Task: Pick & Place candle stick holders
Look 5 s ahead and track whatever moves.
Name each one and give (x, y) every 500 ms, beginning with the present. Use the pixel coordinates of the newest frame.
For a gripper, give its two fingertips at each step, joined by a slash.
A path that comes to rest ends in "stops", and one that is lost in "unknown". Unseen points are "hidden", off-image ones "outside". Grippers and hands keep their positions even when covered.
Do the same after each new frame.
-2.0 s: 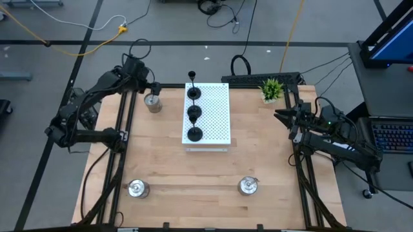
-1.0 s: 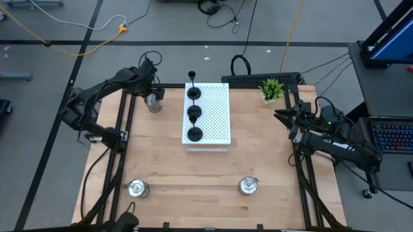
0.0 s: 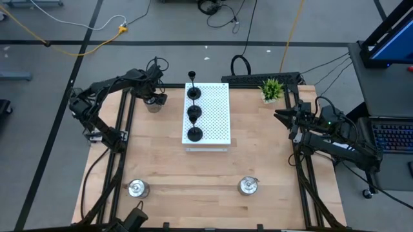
silver metal pot with handle: (153, 103) (151, 102) (151, 103) (152, 104) (152, 104) (152, 105) (152, 107) (147, 115) (146, 125) (149, 138) (159, 155)
robot's left gripper: (145, 100)/(159, 104) (144, 98)/(157, 104) (145, 102)/(158, 107) (145, 106)/(158, 110) (147, 103)/(160, 107) (148, 103)/(160, 107) (146, 108)/(158, 112) (142, 115)/(155, 120) (143, 119)/(156, 125) (143, 133)/(157, 139) (156, 150)/(168, 156)
robot's right gripper: (274, 114)/(274, 112) (274, 114)/(274, 112) (274, 114)/(274, 112) (274, 114)/(274, 112) (274, 115)/(274, 112) (274, 114)/(274, 112) (274, 114)/(274, 112) (274, 114)/(274, 112) (278, 108)/(278, 105) (277, 105)/(277, 103) (267, 115)/(266, 112)

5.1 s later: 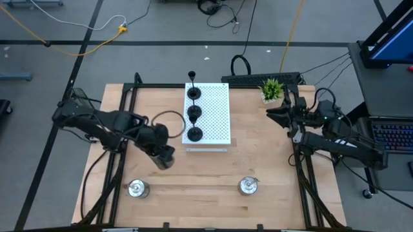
silver metal pot with handle: (162, 159) (182, 172) (195, 177) (204, 176) (211, 177) (217, 179) (220, 178) (221, 177) (222, 176) (224, 175) (227, 174)
robot's left gripper: (160, 153)/(172, 159) (179, 170)/(191, 176) (193, 171)/(205, 178) (200, 167)/(211, 176) (204, 162)/(214, 174) (216, 171)/(224, 186) (218, 166)/(227, 180) (218, 166)/(227, 181) (219, 165)/(227, 180) (222, 163)/(230, 178) (228, 160)/(236, 174)
robot's right gripper: (266, 114)/(266, 111) (266, 114)/(265, 111) (264, 125)/(262, 122) (252, 146)/(249, 143) (245, 167)/(243, 163) (241, 176)/(236, 168) (237, 176)/(232, 164) (233, 176)/(228, 164) (235, 179)/(230, 168) (236, 182)/(228, 164) (232, 177)/(226, 158)

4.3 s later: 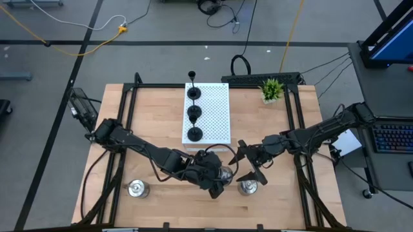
silver metal pot with handle: (223, 176) (225, 175) (228, 173) (231, 172) (232, 169) (235, 164) (238, 160) (239, 158) stops
robot's left gripper: (220, 165)/(229, 180) (227, 161)/(235, 175) (229, 161)/(237, 175) (229, 161)/(237, 175) (230, 158)/(238, 171) (232, 154)/(242, 165) (234, 153)/(244, 162) (235, 153)/(245, 162) stops
robot's right gripper: (236, 181)/(229, 166) (233, 179)/(227, 161) (231, 177)/(226, 159) (232, 180)/(226, 162) (230, 177)/(225, 159) (226, 169)/(225, 150) (228, 169)/(227, 149) (228, 168)/(229, 148) (228, 167)/(228, 147) (228, 165)/(229, 148) (231, 167)/(231, 150)

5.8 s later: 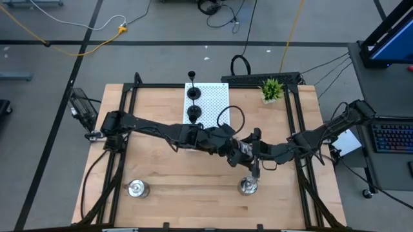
silver metal pot with handle: (243, 151) (247, 148) (248, 151) (250, 147) (247, 138) (241, 114) (233, 95) (227, 87) (224, 82) (220, 82) (216, 86)
robot's left gripper: (240, 146)/(249, 156) (242, 140)/(250, 150) (241, 138)/(250, 149) (247, 138)/(251, 151) (238, 132)/(239, 149) (209, 128)/(216, 148) (179, 112)/(193, 127) (154, 103)/(170, 113) (154, 105)/(167, 114) (165, 103)/(174, 114) (166, 100)/(175, 111)
robot's right gripper: (234, 162)/(235, 145) (235, 158)/(238, 141) (237, 159)/(239, 142) (240, 156)/(243, 140) (241, 149)/(246, 133) (232, 122)/(238, 106) (224, 103)/(228, 90) (218, 94)/(222, 84) (213, 89)/(218, 80) (211, 87)/(217, 79) (208, 89)/(215, 81)

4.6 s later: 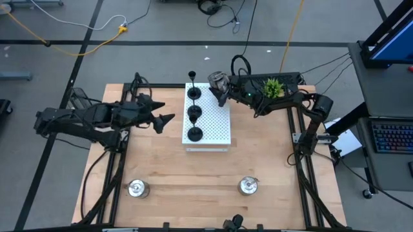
silver metal pot with handle: (219, 82) (216, 86) (216, 88) (216, 90) (216, 92) stops
robot's right gripper: (210, 87)/(216, 79) (208, 90)/(214, 82) (207, 92)/(214, 84) (206, 93)/(214, 84) (206, 95)/(212, 86) (206, 95)/(213, 86) (206, 97)/(213, 86) (206, 98)/(212, 87) (207, 97)/(214, 85) (209, 92)/(216, 79) (218, 91)/(225, 77)

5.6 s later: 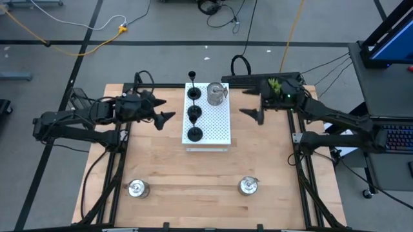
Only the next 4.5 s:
robot's left gripper: (167, 101)/(176, 112) (166, 113)/(169, 127) (162, 122)/(162, 135) (162, 124)/(162, 136) (162, 124)/(162, 136) (162, 125)/(162, 137) (162, 126)/(161, 138) (163, 128)/(161, 141) stops
robot's right gripper: (239, 107)/(242, 91) (252, 122)/(251, 107) (252, 151)/(248, 136) (259, 175)/(259, 160) (255, 178)/(253, 162) (250, 177)/(246, 159) (248, 187)/(244, 167) (248, 196)/(246, 176) stops

